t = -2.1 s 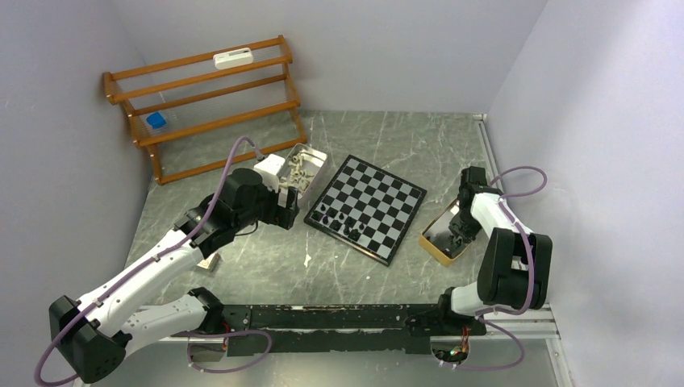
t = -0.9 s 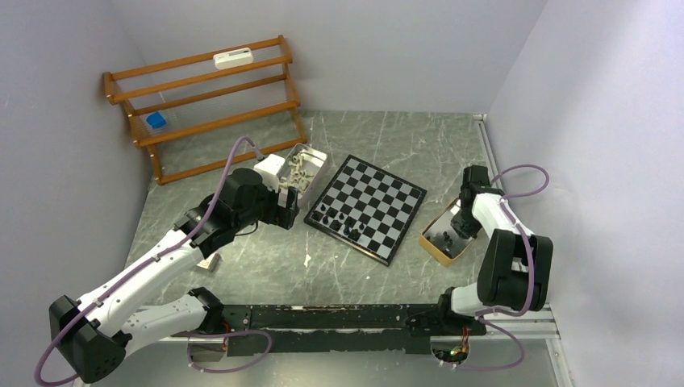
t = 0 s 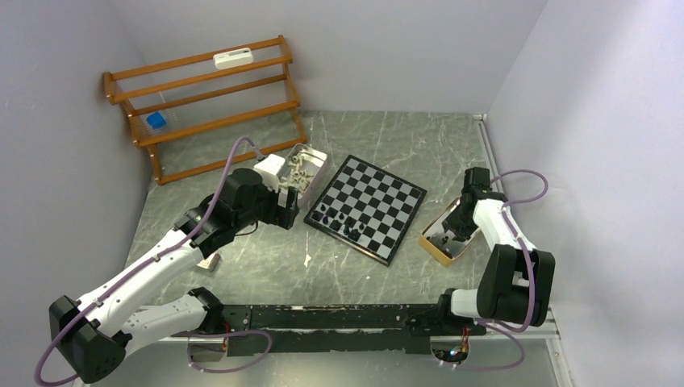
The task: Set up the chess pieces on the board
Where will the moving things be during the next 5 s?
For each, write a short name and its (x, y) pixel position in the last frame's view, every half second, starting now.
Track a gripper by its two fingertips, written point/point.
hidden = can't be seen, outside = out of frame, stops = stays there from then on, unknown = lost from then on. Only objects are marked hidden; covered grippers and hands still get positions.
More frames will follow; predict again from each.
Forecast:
black chess piece: (445, 238) (445, 238) (445, 238) (445, 238) hidden hidden hidden hidden (384, 251) stops
robot's right gripper: (447, 232)/(454, 237) (445, 233)/(451, 238) (444, 233)/(448, 238) (446, 235)/(448, 237) (445, 204)/(448, 206) (394, 230)/(397, 231) (384, 246)/(387, 246) (382, 248)/(385, 248) (379, 242)/(389, 243) (420, 212)/(429, 215) (455, 225)/(463, 232)

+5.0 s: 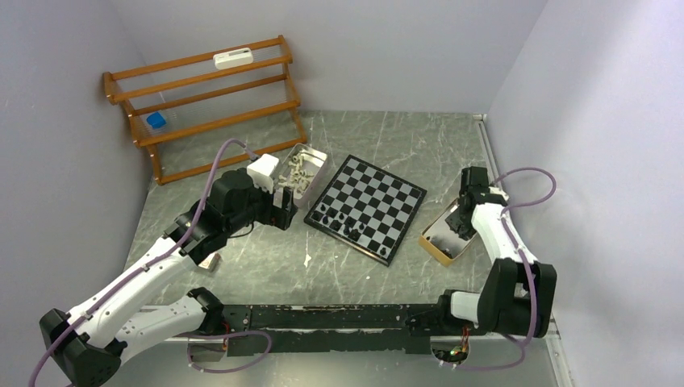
black pawn: (452, 231) (452, 230) (454, 228) (456, 226) hidden (424, 196) (394, 203) (372, 222) (374, 229) (371, 233) (370, 235)
robot's right gripper: (454, 228)/(461, 235) (455, 224)/(458, 229) (453, 225)/(456, 231) (457, 225)/(458, 226) (462, 216)/(462, 216) (423, 196)/(423, 196) (397, 202)/(397, 202) (374, 222)/(374, 222) (377, 230)/(377, 231) (371, 233)/(372, 234) (369, 237)/(371, 238)

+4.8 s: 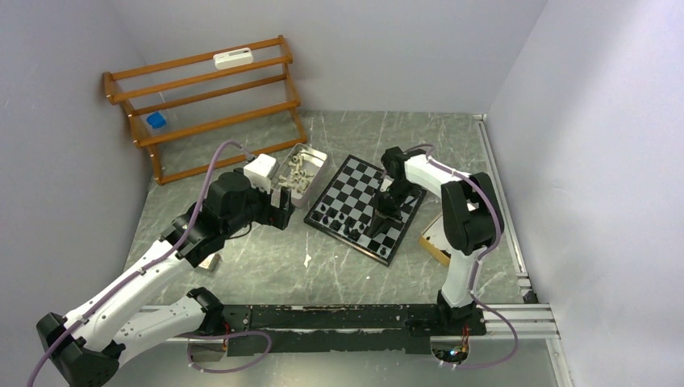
robot's right gripper: (369, 236)/(371, 237) (371, 239)/(373, 240) (369, 237)/(372, 238) (367, 234)/(372, 236) (367, 232)/(370, 233) (368, 232)/(371, 233) (370, 228)/(372, 229) (370, 230)/(373, 231) (369, 229)/(372, 230) (367, 225)/(374, 228) (390, 195)/(401, 198)

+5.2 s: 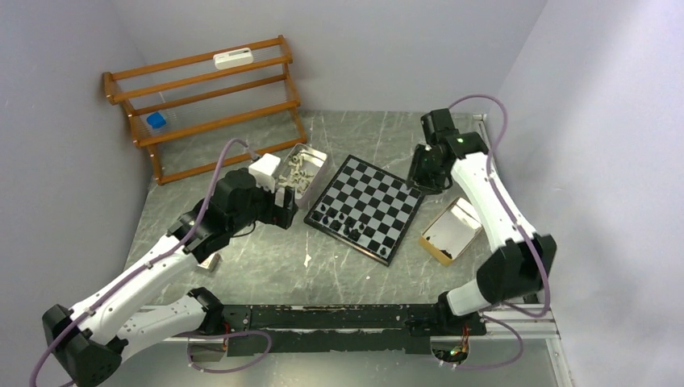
black pawn: (446, 252) (446, 252) (446, 252) (446, 252) (446, 252) (446, 252) (446, 252) (446, 252) (444, 250) (424, 237) (431, 221)
robot's left gripper: (269, 194)/(298, 207) (283, 187)/(311, 200) (282, 195)/(309, 210) (278, 193)/(306, 208) stops
robot's right gripper: (409, 188)/(422, 192) (435, 196)/(463, 215) (452, 227)/(462, 239) (443, 227)/(453, 238) (459, 191)/(470, 200) (436, 193)/(450, 181) (444, 210)/(449, 188) (441, 225)/(441, 206) (436, 219)/(435, 211) (443, 213)/(443, 213) (460, 211)/(460, 211)

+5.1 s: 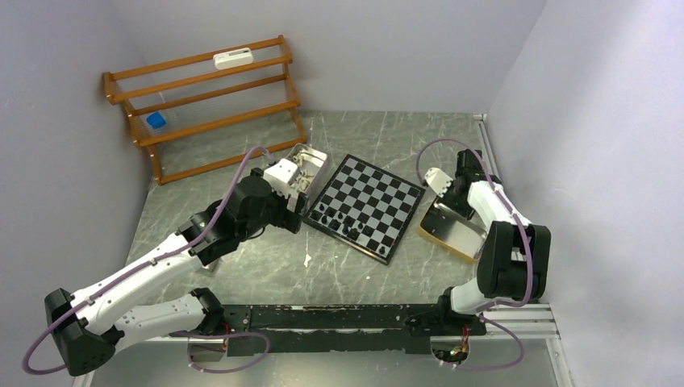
yellow-sided metal tin: (453, 232) (452, 230) (450, 227) (450, 223) (446, 222) stops
black pawn: (433, 216) (440, 211) (447, 205) (451, 201) (450, 200) (449, 200) (449, 202) (449, 203) (449, 203) hidden hidden
robot's right gripper: (462, 211)/(462, 211) (466, 213)/(466, 213) (470, 222)/(470, 222) (473, 220)/(473, 220) (468, 215)/(468, 215) (465, 219)/(465, 219) (461, 220)/(467, 221) (473, 201)/(478, 204) (451, 202)/(454, 203) (449, 196)/(454, 199) (447, 206)/(451, 209)

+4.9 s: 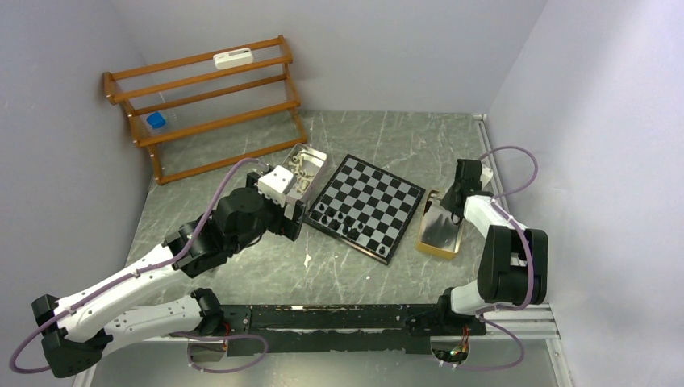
black pawn: hidden hidden hidden hidden hidden hidden hidden (401, 204) (381, 226) (383, 229) (383, 233)
robot's right gripper: (447, 205)/(452, 208) (448, 203)/(452, 206) (449, 202)/(452, 204) (448, 205)/(451, 207) (449, 204)/(451, 205) (450, 211)/(451, 211) (436, 200)/(437, 201) (401, 207)/(403, 208) (379, 228)/(381, 228) (381, 229)/(382, 229) (382, 236)/(384, 236)

